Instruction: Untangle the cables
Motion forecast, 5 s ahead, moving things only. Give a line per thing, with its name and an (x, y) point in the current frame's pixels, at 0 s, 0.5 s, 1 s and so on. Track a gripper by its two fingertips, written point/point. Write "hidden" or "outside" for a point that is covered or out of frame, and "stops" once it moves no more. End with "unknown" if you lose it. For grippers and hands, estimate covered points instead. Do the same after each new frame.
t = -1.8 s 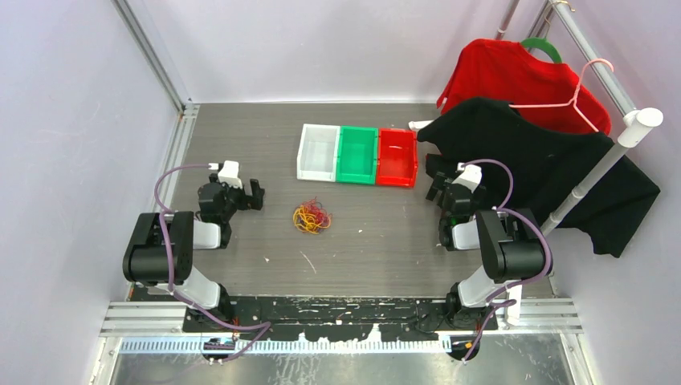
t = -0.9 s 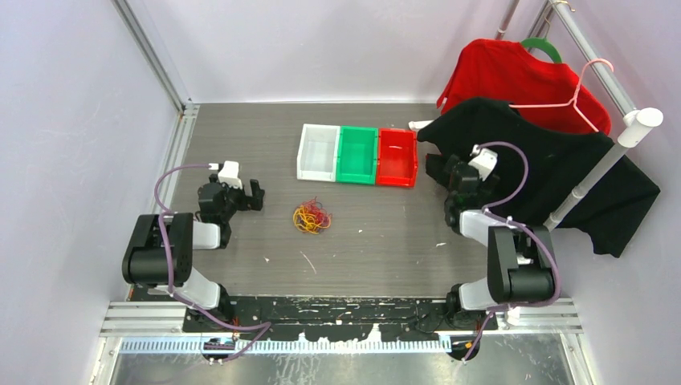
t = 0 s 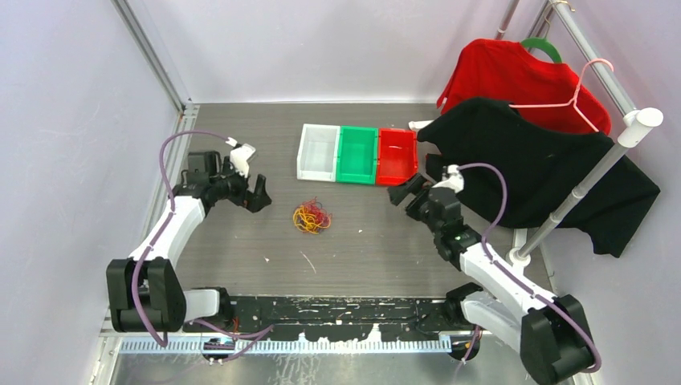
tangle of red and purple cables: (313, 216) (313, 216) (315, 216) (317, 217) (302, 217) (298, 222) (315, 230) (333, 239) (337, 237) (333, 235) (292, 232)
yellow cable: (308, 219) (308, 219) (309, 218) (312, 218) (305, 216) (301, 218) (306, 215) (312, 213) (305, 201) (290, 189) (261, 166)
yellow cable: (310, 219) (310, 219) (311, 219) (314, 219) (305, 217) (302, 223) (313, 224) (324, 224) (326, 222) (322, 219) (282, 216)
robot's left gripper: (250, 187)/(271, 201) (285, 207)/(294, 215) (297, 205)/(301, 209) (303, 212)/(304, 212) (296, 207)/(296, 208) (296, 209)/(297, 209) (300, 210)/(300, 211) (297, 207)/(297, 207) (281, 193)/(282, 193) (266, 173)/(267, 174) (243, 139)/(244, 140)
robot's right gripper: (391, 189)/(411, 201) (365, 215)/(386, 219) (354, 214)/(376, 216) (349, 213)/(371, 214) (328, 216)/(355, 211) (302, 213)/(329, 204) (299, 204)/(325, 198) (322, 215)/(341, 212) (341, 216)/(359, 215) (348, 217)/(367, 217) (360, 222)/(380, 224)

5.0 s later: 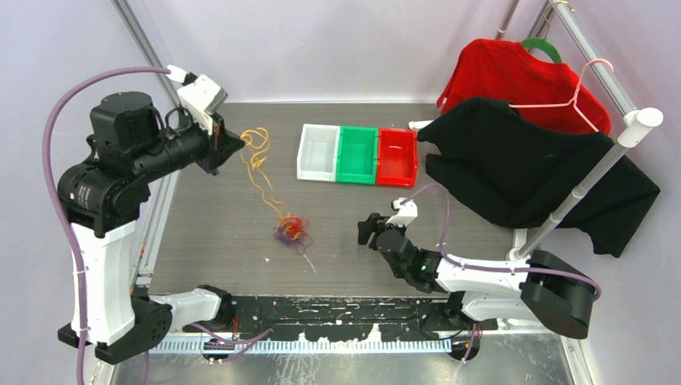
tangle of red and purple cables: (293, 232) (251, 227) (270, 220) (279, 224) (282, 228) (283, 230) (283, 234) (283, 236) (283, 236) (283, 229) (282, 229)
yellow cable: (261, 166) (256, 168) (280, 178) (284, 186) (282, 206) (275, 230) (264, 247) (264, 250) (264, 252) (267, 240) (266, 216)
yellow cable: (282, 216) (251, 212) (275, 210) (283, 216) (283, 223) (280, 231) (277, 241) (277, 245) (277, 245) (277, 236) (273, 236)
robot's left gripper: (243, 140)/(244, 140) (253, 143)/(253, 144) (277, 161)/(277, 161) (278, 168)/(278, 169) (278, 175)/(278, 175) (272, 182)/(273, 183) (264, 217)/(269, 224) (254, 246)/(255, 259) (258, 243)/(258, 247) (259, 222)/(259, 223) (262, 181)/(263, 181)
robot's right gripper: (360, 223)/(380, 224) (362, 218)/(387, 219) (312, 198)/(337, 189) (291, 192)/(314, 178) (300, 168)/(306, 165) (311, 161)/(321, 155) (317, 206)/(335, 195) (345, 205)/(364, 200) (347, 205)/(362, 201) (348, 203)/(359, 201) (314, 205)/(339, 194)

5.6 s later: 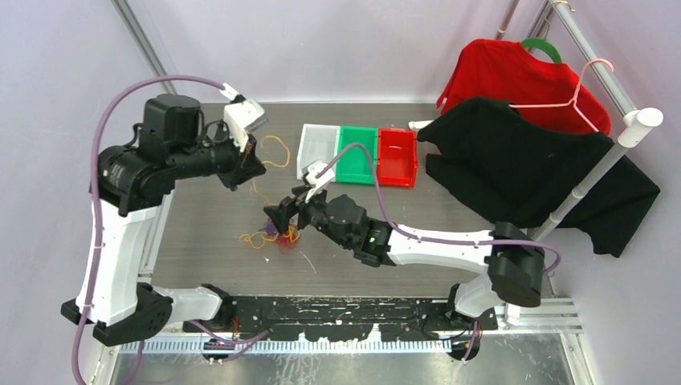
white, green and red bin set: (358, 155) (358, 155) (358, 155) (358, 155) (358, 155) (358, 155) (358, 155) (358, 155) (345, 158) (324, 163) (318, 165)
tangle of red and purple cables: (281, 232) (282, 233) (288, 230) (299, 231) (308, 234) stops
yellow cable: (265, 187) (260, 163) (237, 141) (216, 91) (221, 85) (243, 129) (261, 162) (267, 169) (271, 170) (271, 169) (290, 174)
yellow cable: (269, 236) (271, 229) (277, 229) (291, 233) (304, 234) stops
robot's left gripper: (266, 168)/(266, 168) (261, 142)/(261, 142) (233, 111)/(233, 112) (173, 45)/(175, 46) (186, 53)/(187, 54) (238, 109)/(239, 110) (245, 140)/(246, 140) (252, 146)/(252, 147) (253, 146)/(254, 147) (255, 147)/(256, 148) (274, 149)/(274, 150)
robot's right gripper: (265, 208)/(290, 190) (254, 199)/(279, 185) (277, 225)/(297, 214) (299, 233)/(314, 224) (301, 208)/(327, 197) (352, 142)/(380, 144) (357, 152)/(379, 151) (375, 148)/(396, 150) (363, 163)/(373, 163) (335, 169)/(344, 169) (327, 148)/(351, 152)

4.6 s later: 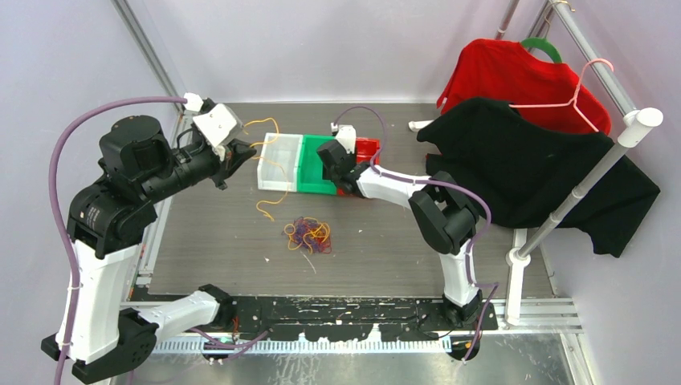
yellow cable: (270, 168) (297, 177) (334, 150) (355, 148) (358, 159) (359, 169) stops
robot's left gripper: (256, 148)/(257, 148) (284, 146)/(284, 147) (329, 126)/(330, 126) (355, 113)/(356, 114) (359, 137)/(359, 137) (360, 161)/(361, 162) (359, 169)/(359, 170) (357, 148)/(368, 165) (311, 175)/(320, 194) (303, 231)/(309, 249) (319, 230)/(323, 239)
robot's right gripper: (331, 169)/(345, 169) (339, 140)/(364, 145) (385, 160)/(409, 169) (394, 165)/(417, 174) (406, 164)/(427, 174) (411, 162)/(431, 172) (413, 161)/(433, 172) (413, 162)/(434, 173) (378, 178)/(401, 184) (375, 191)/(397, 196) (384, 187)/(404, 192)

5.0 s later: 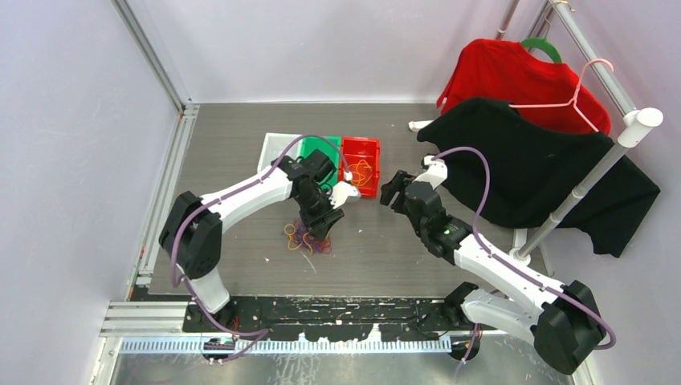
tangle of red and purple cables: (310, 235) (311, 233) (328, 238) (321, 238) (322, 237) (322, 234) (322, 243) (326, 247) (315, 248) (291, 248) (299, 251)
yellow cable: (308, 234) (311, 224) (308, 226) (305, 230) (302, 224) (303, 204) (303, 183) (287, 142) (279, 145) (273, 146) (271, 142)
robot's left gripper: (319, 230)/(323, 239) (320, 208)/(320, 209) (309, 207)/(309, 207) (309, 213)/(309, 214) (309, 202)/(310, 203) (306, 179)/(306, 180) (301, 149)/(302, 150) (261, 76)/(262, 77) (236, 66)/(238, 67) (257, 79)/(257, 80) (245, 79)/(245, 80)
robot's right gripper: (384, 187)/(404, 192) (364, 190)/(390, 193) (320, 212)/(343, 199) (305, 206)/(329, 193) (294, 208)/(314, 199) (310, 228)/(328, 221) (315, 241)/(332, 234) (320, 253)/(338, 246) (322, 243)/(345, 230) (287, 233)/(309, 211) (268, 230)/(288, 208)

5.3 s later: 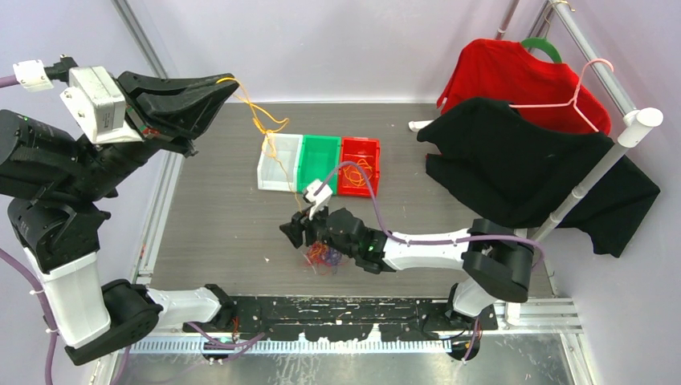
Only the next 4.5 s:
tangle of red and purple cables: (322, 255) (320, 265) (321, 270) stops
yellow cable: (271, 140) (238, 131) (251, 135) (319, 147) (338, 145) (351, 144) (358, 134) (360, 141) (360, 155) (359, 164)
robot's left gripper: (239, 75)/(240, 77) (196, 18)/(197, 19) (256, 58)/(257, 59) (322, 93)/(323, 94) (343, 93)/(344, 94) (364, 90)/(365, 91) (362, 75)/(362, 76) (371, 93)/(372, 94) (369, 127)/(369, 127) (360, 137)/(361, 138)
robot's right gripper: (281, 226)/(295, 215) (316, 247)/(330, 239) (303, 230)/(330, 216) (302, 202)/(332, 190) (363, 175)/(395, 179) (381, 178)/(412, 184) (383, 184)/(414, 189) (392, 184)/(423, 192) (400, 185)/(432, 194) (405, 189)/(436, 198)

